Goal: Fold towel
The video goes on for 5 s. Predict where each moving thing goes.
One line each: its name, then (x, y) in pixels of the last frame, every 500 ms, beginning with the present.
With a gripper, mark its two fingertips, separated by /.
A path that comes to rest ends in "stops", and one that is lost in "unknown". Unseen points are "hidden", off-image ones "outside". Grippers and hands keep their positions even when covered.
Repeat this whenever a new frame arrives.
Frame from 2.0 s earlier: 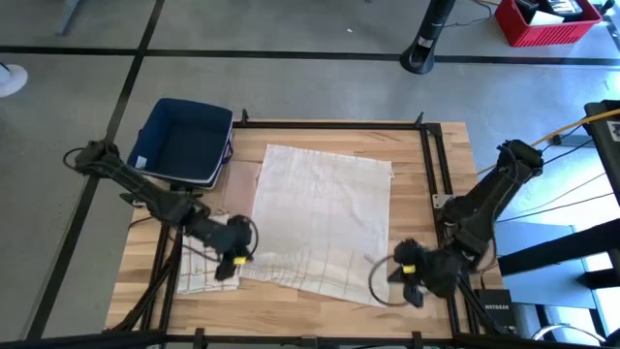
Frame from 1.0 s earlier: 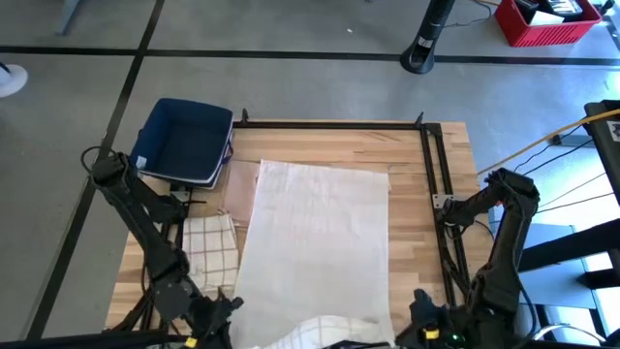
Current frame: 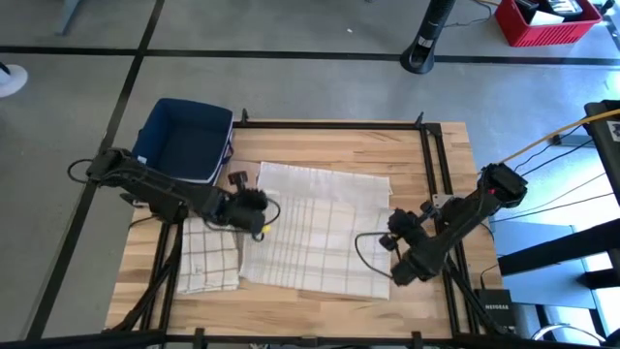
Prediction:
large white plaid towel: (318, 230) (319, 219) (319, 212) (319, 207) (319, 202) (319, 202) (320, 217) (323, 240) stops
robot's left gripper: (260, 195)/(260, 195) (265, 169)/(265, 169) (264, 164)/(264, 164) (263, 155)/(263, 155) (261, 151)/(263, 153) (266, 179)/(272, 189) (257, 227)/(261, 236) (270, 236)/(271, 247) (269, 183)/(271, 193) (268, 190)/(269, 199) (269, 189)/(270, 198)
robot's right gripper: (396, 211)/(396, 211) (400, 190)/(400, 190) (396, 183)/(396, 183) (396, 175)/(396, 175) (393, 166)/(397, 163) (391, 183)/(400, 174) (371, 236)/(376, 225) (377, 259)/(379, 247) (366, 219)/(369, 207) (371, 219)/(374, 207) (361, 204)/(365, 193)

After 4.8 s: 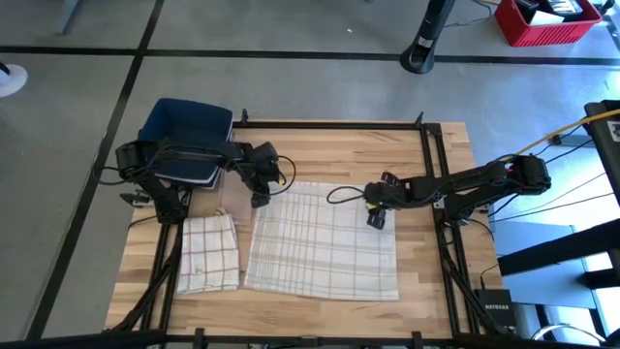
large white plaid towel: (323, 240) (323, 240) (323, 240) (323, 240) (323, 240) (324, 239) (323, 232) (324, 224) (324, 224) (324, 224) (325, 232)
robot's left gripper: (268, 189)/(269, 198) (270, 189)/(271, 197) (270, 188)/(271, 197) (270, 189)/(270, 198) (268, 191)/(268, 197) (269, 197)/(269, 197) (268, 183)/(268, 183) (270, 169)/(270, 170) (268, 164)/(271, 171) (272, 213)/(272, 222) (262, 246)/(263, 255)
robot's right gripper: (367, 208)/(371, 197) (375, 199)/(378, 191) (375, 206)/(377, 197) (376, 213)/(377, 206) (377, 206)/(377, 205) (377, 206)/(377, 205) (380, 198)/(380, 198) (378, 179)/(378, 179) (380, 177)/(384, 168) (362, 220)/(366, 211) (370, 250)/(372, 239)

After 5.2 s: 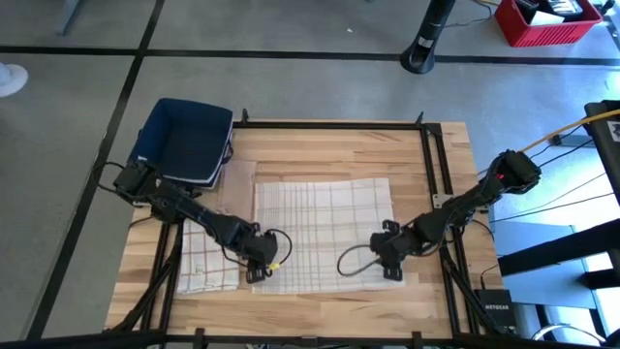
large white plaid towel: (325, 238) (322, 241) (322, 241) (322, 241) (322, 242) (323, 242) (322, 253) (321, 261) (321, 242) (321, 226) (322, 216)
robot's left gripper: (261, 256)/(262, 265) (264, 283)/(263, 293) (265, 301)/(264, 312) (258, 294)/(258, 305) (260, 292)/(259, 302) (258, 292)/(258, 294) (251, 305)/(251, 305) (252, 295)/(252, 296) (250, 237)/(250, 237) (252, 205)/(253, 205) (263, 197)/(263, 197)
robot's right gripper: (377, 262)/(377, 250) (373, 289)/(371, 277) (378, 307)/(376, 292) (385, 301)/(383, 287) (391, 293)/(389, 280) (391, 285)/(390, 281) (390, 302)/(390, 302) (385, 297)/(385, 297) (378, 244)/(379, 244) (381, 213)/(382, 213) (383, 202)/(385, 198)

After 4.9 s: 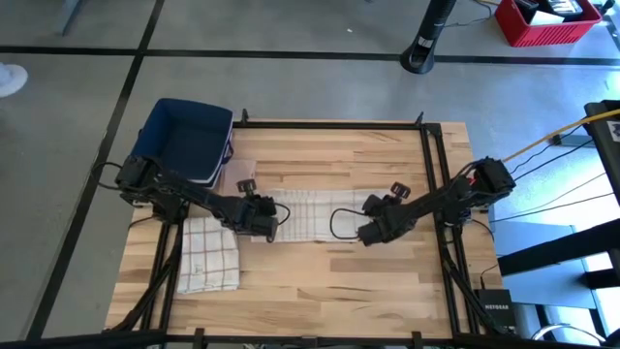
robot's left gripper: (262, 199)/(262, 199) (262, 193)/(264, 199) (272, 201)/(275, 211) (260, 221)/(262, 230) (306, 200)/(307, 211) (310, 215)/(310, 226) (310, 215)/(310, 225) (314, 214)/(314, 225) (341, 218)/(341, 226) stops
robot's right gripper: (383, 201)/(384, 199) (383, 204)/(390, 192) (350, 231)/(353, 216) (364, 243)/(366, 228) (376, 219)/(385, 208) (386, 230)/(397, 225) (379, 229)/(390, 227) (380, 225)/(383, 224) (379, 221)/(380, 220) (368, 218)/(369, 218) (354, 209)/(355, 209)

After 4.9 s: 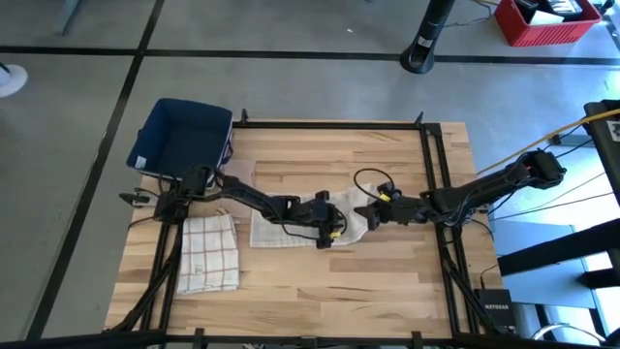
large white plaid towel: (316, 218) (315, 218) (310, 219) (295, 221) (290, 221) stops
robot's left gripper: (343, 220)/(343, 225) (312, 217)/(312, 223) (320, 221)/(320, 227) (297, 216)/(297, 222) (275, 226)/(275, 231) (276, 224)/(277, 230) (275, 224)/(276, 230) (259, 226)/(260, 232) (263, 226)/(264, 232) (252, 230)/(253, 235) (276, 204)/(278, 210)
robot's right gripper: (355, 209)/(356, 209) (354, 209)/(355, 208) (337, 210)/(338, 209) (322, 210)/(323, 210) (313, 213)/(313, 212) (285, 216)/(286, 216) (282, 215)/(282, 214) (281, 215)/(282, 215) (276, 218)/(277, 218) (270, 222)/(276, 218) (275, 225)/(279, 215)

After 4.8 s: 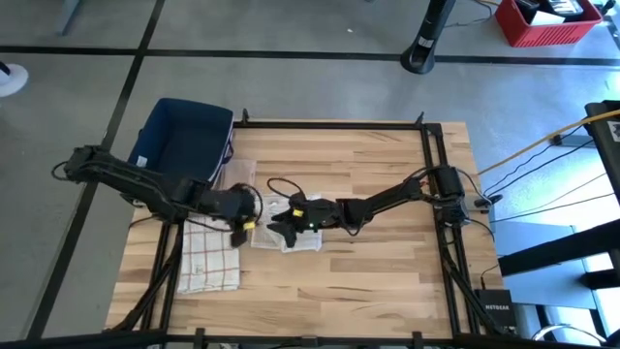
large white plaid towel: (287, 223) (287, 223) (287, 224) (292, 221) (305, 211) (309, 205) (321, 192) stops
small folded checked towel: (208, 254) (208, 254) (208, 254) (208, 254) (208, 254) (208, 254) (208, 254) (208, 254) (208, 254) (215, 256) (233, 260)
robot's left gripper: (258, 220)/(258, 226) (289, 209)/(290, 215) (254, 231)/(255, 237) (268, 212)/(270, 217) (283, 214)/(286, 219) (277, 192)/(279, 197) (278, 203)/(280, 208) (267, 207)/(270, 214) (223, 249)/(225, 259) (220, 255)/(221, 265) (250, 264)/(250, 274)
robot's right gripper: (267, 225)/(271, 218) (304, 218)/(308, 207) (317, 221)/(320, 210) (309, 235)/(312, 224) (335, 198)/(333, 187) (325, 215)/(328, 205) (334, 182)/(338, 172) (320, 199)/(322, 188) (303, 246)/(304, 234) (299, 263)/(302, 254) (284, 269)/(293, 260)

